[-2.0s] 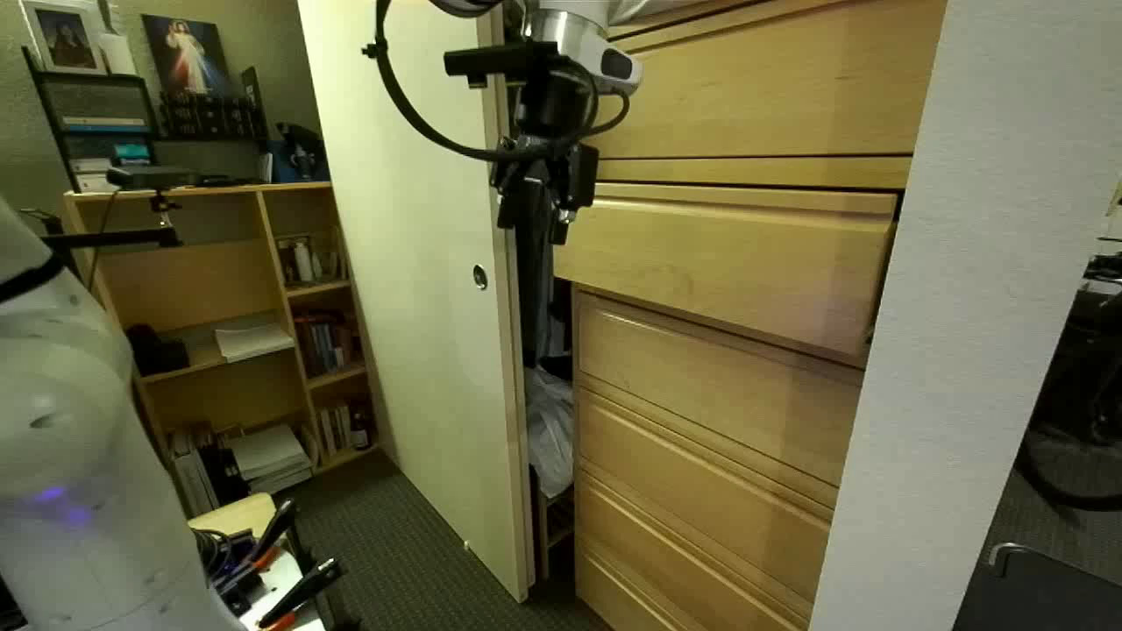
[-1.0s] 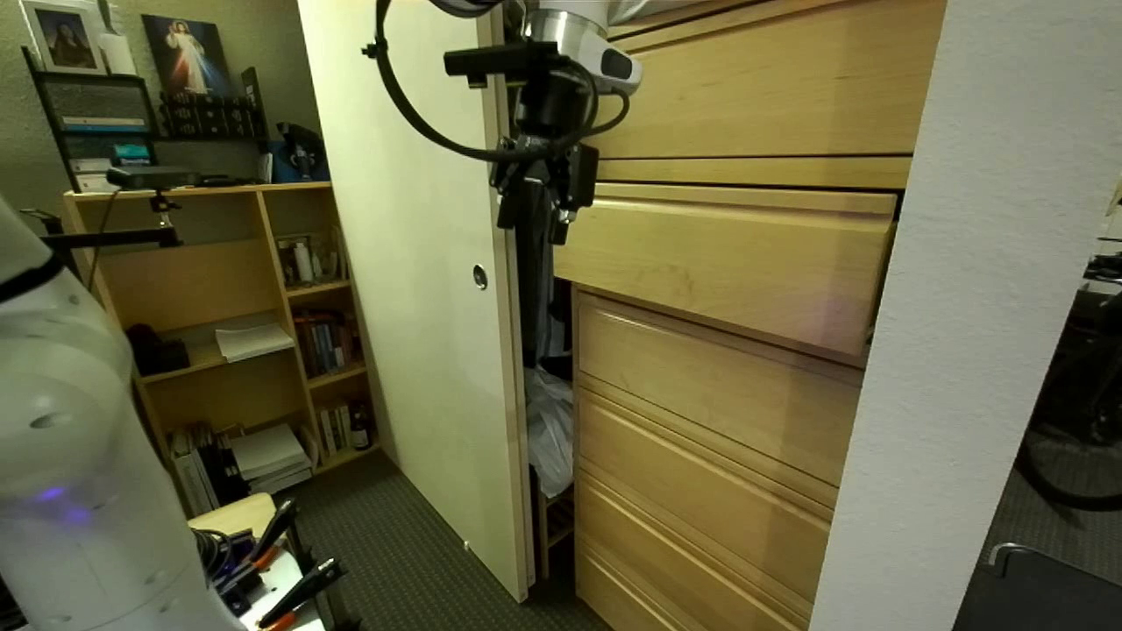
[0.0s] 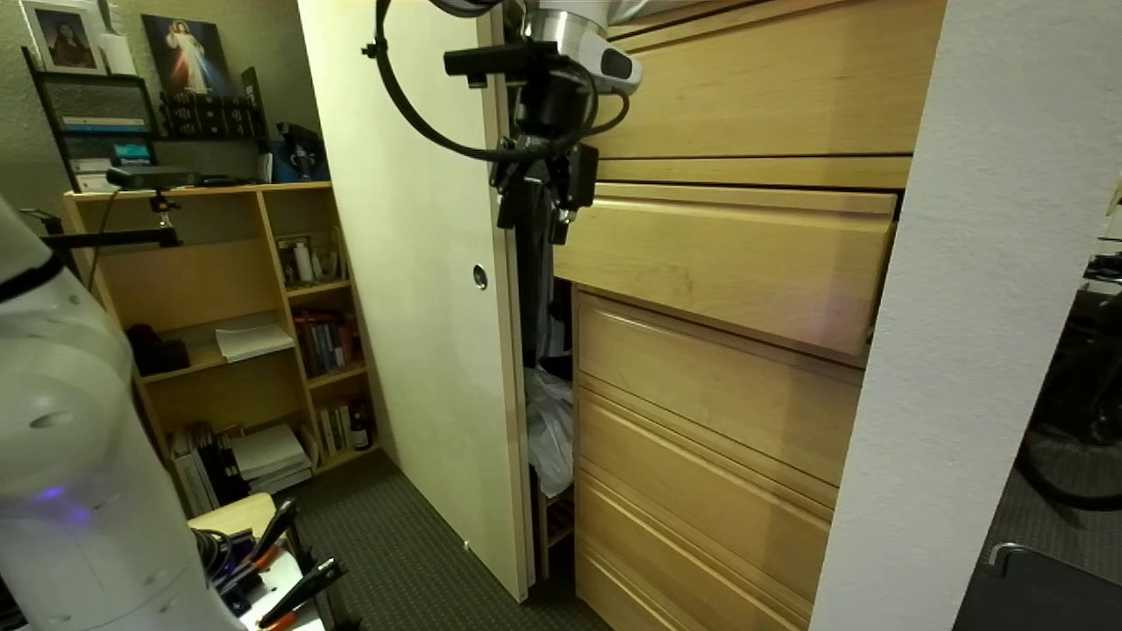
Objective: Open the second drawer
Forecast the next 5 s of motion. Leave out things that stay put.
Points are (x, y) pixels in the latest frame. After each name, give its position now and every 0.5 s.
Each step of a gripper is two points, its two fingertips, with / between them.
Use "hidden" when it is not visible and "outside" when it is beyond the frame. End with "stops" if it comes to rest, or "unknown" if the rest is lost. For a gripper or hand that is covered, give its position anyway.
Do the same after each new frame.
gripper: (554, 244)/(508, 230) (561, 234)/(514, 223) (587, 217)/(531, 211) (612, 202)/(550, 204) (640, 190)/(583, 199) (654, 178)/(602, 192) (660, 171)/(612, 188) (665, 178)/(619, 196) (676, 179)/(633, 199) (678, 185)/(635, 206) (675, 195)/(633, 214)

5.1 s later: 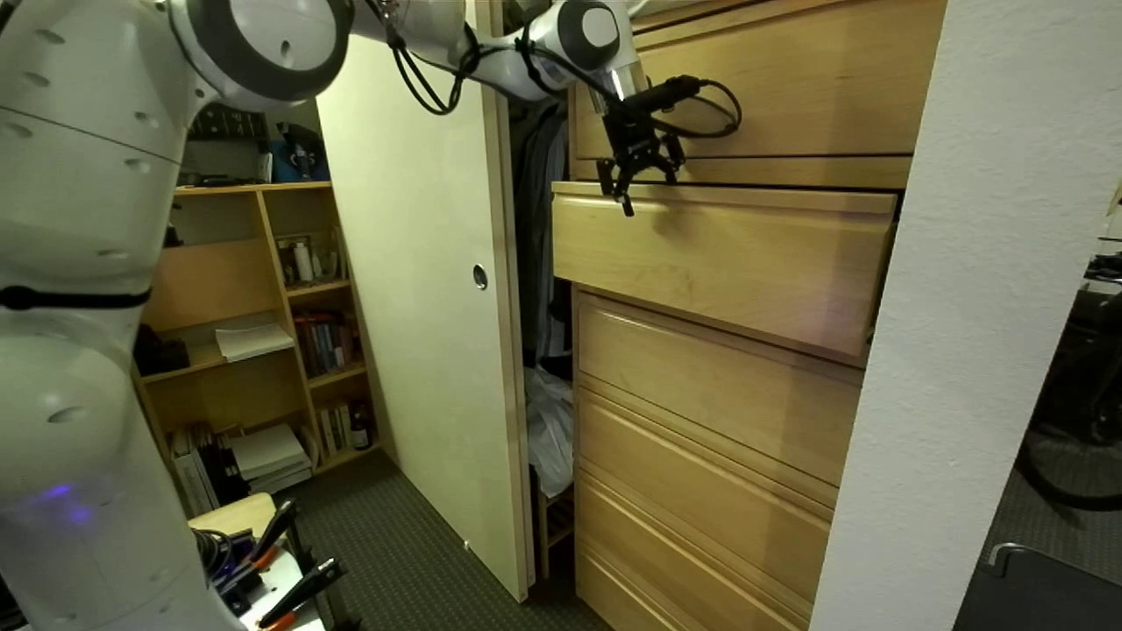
light wooden drawer: (729, 261) (727, 262) (725, 263) (722, 264) (719, 265) (713, 269) (704, 274) (696, 279) (689, 282) (683, 286) (678, 290)
gripper: (675, 196)/(633, 215) (672, 206)/(630, 223) (665, 202)/(619, 217) (658, 199)/(611, 212) (651, 202)/(604, 213) (637, 210)/(588, 219) (615, 217)/(562, 221) (597, 221)/(540, 223) (584, 212)/(525, 214) (573, 206)/(512, 208) (558, 208)/(495, 207)

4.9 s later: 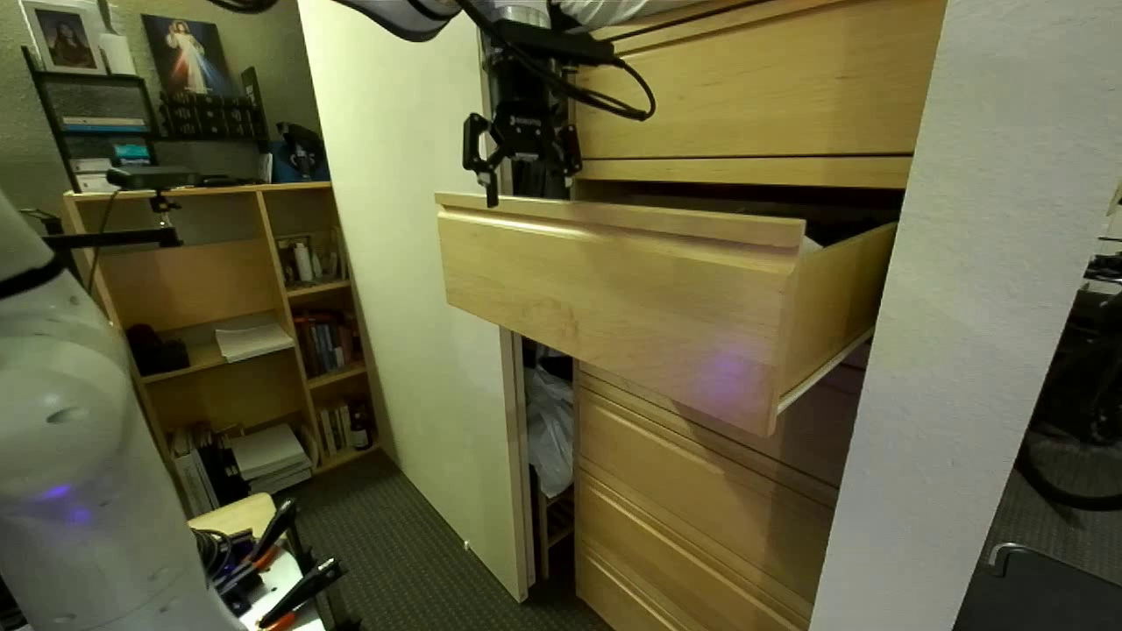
gripper: (560, 208)/(497, 207) (552, 208)/(488, 205) (551, 208)/(488, 205) (553, 207)/(488, 204) (570, 180)/(504, 181) (573, 171)/(506, 175) (573, 165)/(508, 170) (565, 151)/(499, 157) (557, 145)/(490, 152) (552, 150)/(486, 159) (547, 169)/(481, 177)

